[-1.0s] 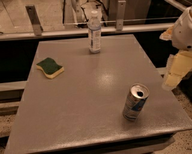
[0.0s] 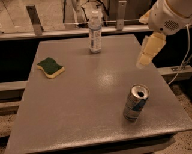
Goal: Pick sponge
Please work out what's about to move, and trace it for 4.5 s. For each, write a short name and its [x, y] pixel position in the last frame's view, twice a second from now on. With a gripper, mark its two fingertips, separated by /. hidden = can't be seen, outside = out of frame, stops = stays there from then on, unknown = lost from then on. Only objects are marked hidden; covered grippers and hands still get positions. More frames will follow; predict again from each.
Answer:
robot gripper with yellow fingers: [140, 66]/[140, 21] [109, 62]/[117, 19] [80, 62]/[93, 21] [72, 62]/[88, 21] [68, 66]/[85, 24] [46, 79]/[64, 40] [38, 83]/[56, 50] [38, 84]/[54, 56] [40, 84]/[55, 60] [42, 81]/[52, 67]

